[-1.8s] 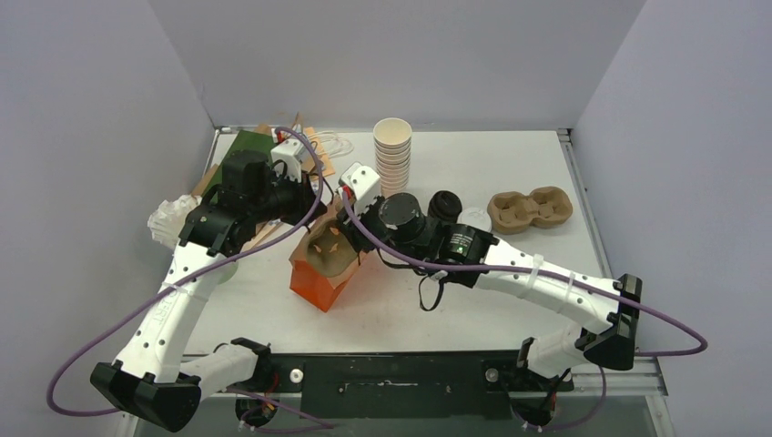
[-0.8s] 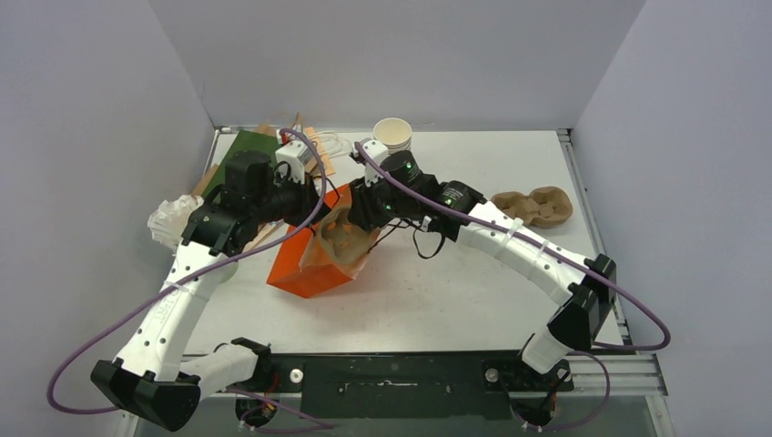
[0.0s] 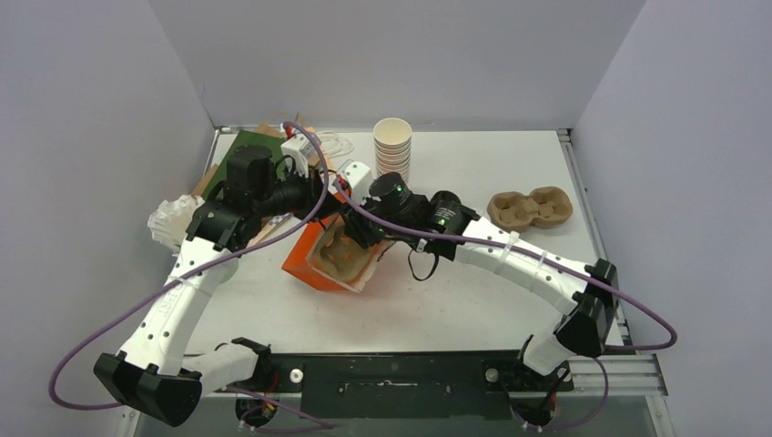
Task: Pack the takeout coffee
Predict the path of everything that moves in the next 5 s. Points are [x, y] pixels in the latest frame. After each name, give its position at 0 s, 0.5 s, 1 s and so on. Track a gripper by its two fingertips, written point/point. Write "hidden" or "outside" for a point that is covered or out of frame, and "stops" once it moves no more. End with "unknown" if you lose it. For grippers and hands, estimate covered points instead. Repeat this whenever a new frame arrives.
orange paper bag: [337, 243] [368, 245] [369, 247] [368, 240] [367, 233] [363, 230] [356, 231] [348, 241] stops
brown pulp cup carrier: [349, 249] [369, 243] [372, 245] [375, 235] [379, 228] [375, 224] [366, 220] [355, 230] [347, 223] stops
left gripper: [338, 209]/[341, 205] [358, 205]/[361, 202] [361, 207]/[363, 203] [360, 209]/[363, 205] [357, 206]/[359, 202] [347, 198]/[350, 195] [344, 193]/[346, 189] [334, 186]/[337, 181] [327, 189]/[330, 184] [321, 195]/[323, 190] [318, 203]/[320, 198]
right gripper: [356, 241]/[364, 246] [379, 237]/[387, 240] [380, 242]/[389, 245] [382, 232]/[391, 236] [384, 223]/[393, 227] [381, 220]/[390, 225] [374, 217]/[382, 221] [362, 227]/[371, 231] [357, 220]/[365, 224] stops

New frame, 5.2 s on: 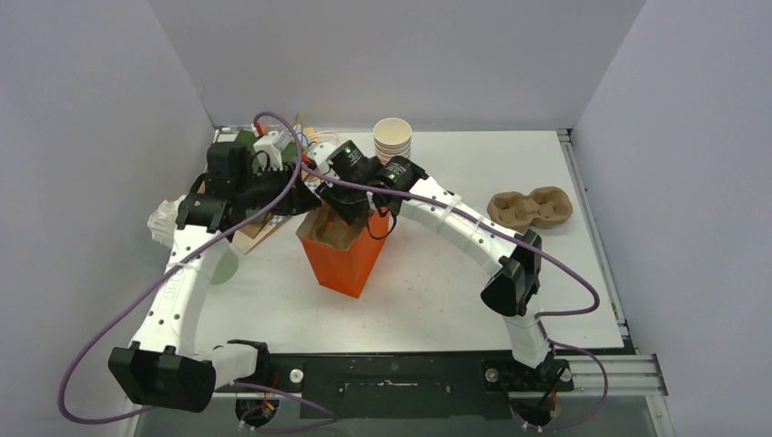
brown pulp cup carrier: [344, 225] [349, 231] [351, 233] [353, 235] [355, 238] [356, 240] [356, 241] stops
right gripper: [351, 222]/[359, 225] [358, 229]/[367, 232] [358, 235]/[367, 238] [360, 237]/[368, 239] [361, 240]/[369, 241] [362, 244]/[370, 244] [363, 247]/[371, 247] [361, 248]/[370, 248] stops

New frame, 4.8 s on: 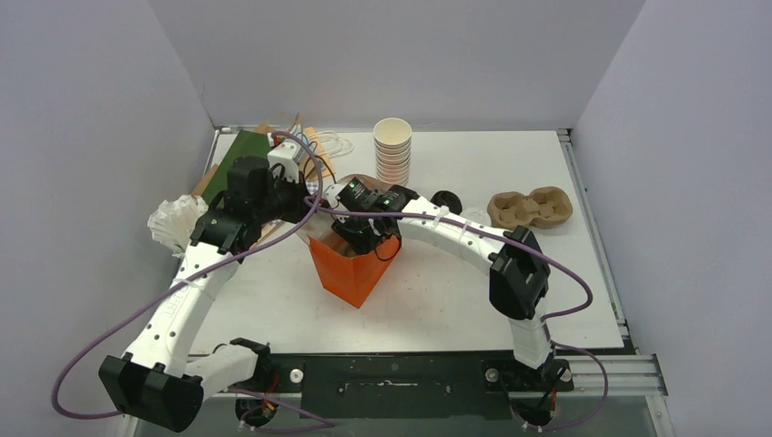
orange paper bag: [353, 246] [355, 246] [352, 241] [357, 243] [358, 245] [353, 244] [346, 240] [346, 240] [345, 240] [360, 241] [379, 244]
brown pulp cup carrier: [357, 246] [357, 246] [355, 243] [363, 241] [364, 239] [359, 238] [351, 239] [351, 238] [350, 236] [361, 239] [375, 245]
left gripper: [311, 216]/[315, 211] [311, 217]/[315, 212] [312, 215]/[316, 210] [319, 217]/[323, 212] [325, 217]/[328, 212] [324, 215]/[331, 205] [313, 209]/[327, 190] [307, 205]/[321, 184] [306, 204]/[319, 186] [319, 213]/[331, 198] [328, 219]/[341, 206]
right gripper: [361, 252]/[369, 251] [359, 253]/[368, 252] [346, 254]/[370, 248] [352, 239]/[378, 228] [358, 220]/[384, 209] [376, 201]/[402, 196] [399, 199]/[418, 203] [391, 217]/[400, 220] [387, 211]/[394, 216] [385, 198]/[396, 202] [388, 188]/[404, 190]

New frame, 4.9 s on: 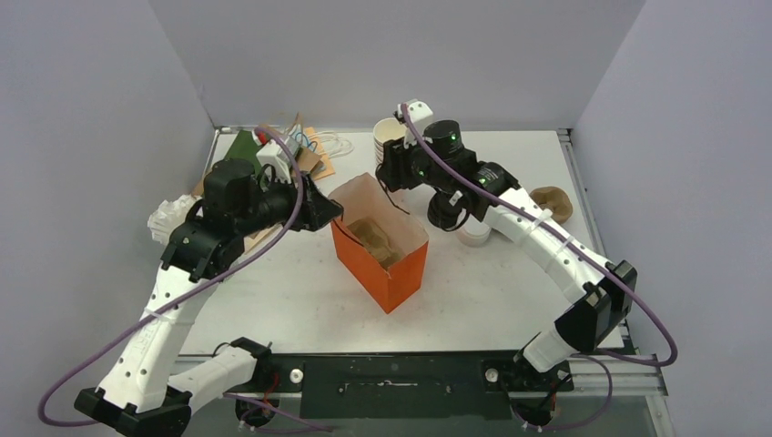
orange paper bag: [379, 244] [379, 244] [379, 244] [378, 244] [382, 244] [380, 237] [389, 242] [395, 257] [393, 255] [397, 255] [401, 254]
brown pulp cup carrier: [375, 245] [375, 245] [375, 245] [375, 245] [379, 245] [382, 243] [389, 247] [393, 257] [391, 256] [395, 257] [398, 257]
left gripper: [332, 223]/[344, 210] [304, 191]/[322, 173] [340, 199]/[356, 186] [339, 197]/[354, 187] [345, 204]/[358, 193] [344, 215]/[355, 204] [346, 222]/[356, 212] [349, 226]/[358, 217] [351, 223]/[361, 212] [354, 220]/[365, 211] [359, 216]/[368, 208]
right gripper: [385, 187]/[399, 190] [411, 195]/[435, 191] [377, 234]/[394, 236] [380, 239]/[396, 242] [388, 231]/[403, 236] [386, 247]/[401, 255] [388, 252]/[403, 261] [389, 256]/[406, 265] [393, 257]/[413, 268] [401, 259]/[422, 267] [408, 262]/[430, 272]

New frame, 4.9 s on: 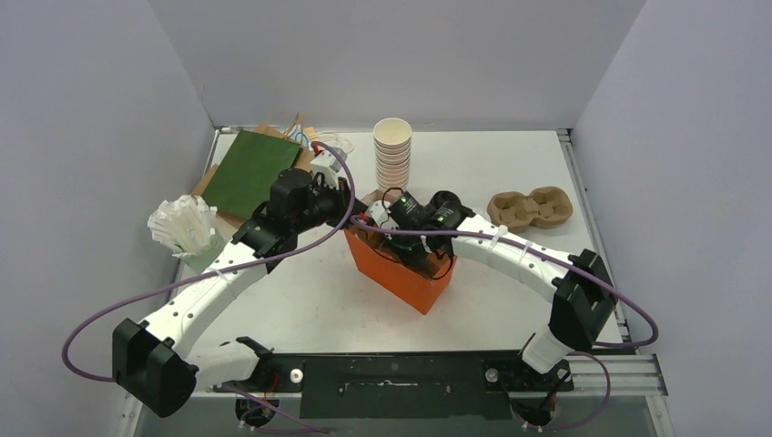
orange paper bag: [401, 254] [401, 254] [402, 252] [402, 250] [402, 250] [402, 251] [398, 249] [373, 241] [340, 235] [318, 210] [314, 205]
left gripper: [358, 216]/[368, 208] [361, 218]/[372, 210] [361, 218]/[372, 211] [359, 216]/[369, 209] [361, 215]/[370, 208] [361, 215]/[370, 206] [355, 214]/[363, 204] [328, 210]/[336, 201] [292, 209]/[299, 199] [266, 198]/[275, 190] [252, 182]/[266, 170]
right gripper: [408, 262]/[431, 272] [408, 262]/[429, 272] [405, 260]/[426, 270] [397, 260]/[418, 270] [397, 260]/[417, 270] [399, 250]/[421, 260] [389, 228]/[407, 239] [376, 229]/[396, 236] [380, 183]/[404, 177] [406, 129]/[422, 135] [411, 126]/[424, 133]

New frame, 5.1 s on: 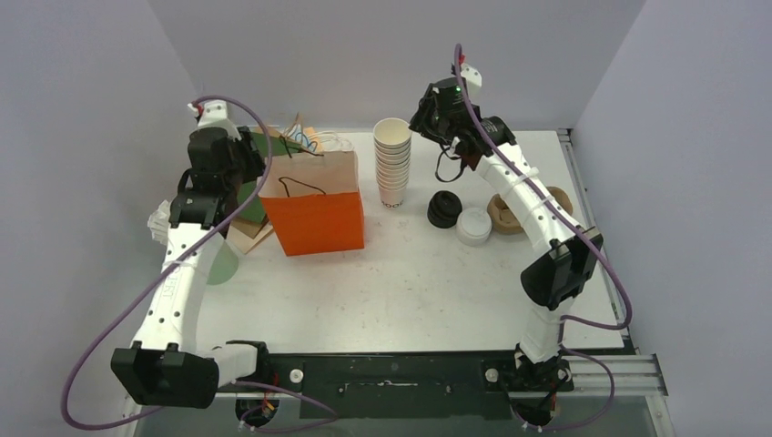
green paper cup: [392, 141] [392, 141] [391, 137] [390, 132] [389, 126] [408, 151] [433, 213] [420, 258] [416, 266] stops
left gripper: [250, 180]/[265, 167] [238, 150]/[253, 135] [263, 142]/[280, 125] [290, 134]/[309, 112] [317, 126]/[338, 100] [348, 150]/[368, 123] [395, 190]/[415, 163] [375, 258]/[396, 235] [367, 278]/[389, 255] [363, 275]/[381, 253] [357, 271]/[370, 249]
right gripper: [411, 127]/[423, 134] [407, 134]/[415, 140] [405, 129]/[412, 135] [404, 124]/[411, 129] [404, 117]/[410, 122] [424, 144]/[430, 149] [449, 205]/[455, 210] [435, 249]/[441, 254] [426, 259]/[443, 262] [440, 236]/[458, 244] [457, 211]/[473, 226]

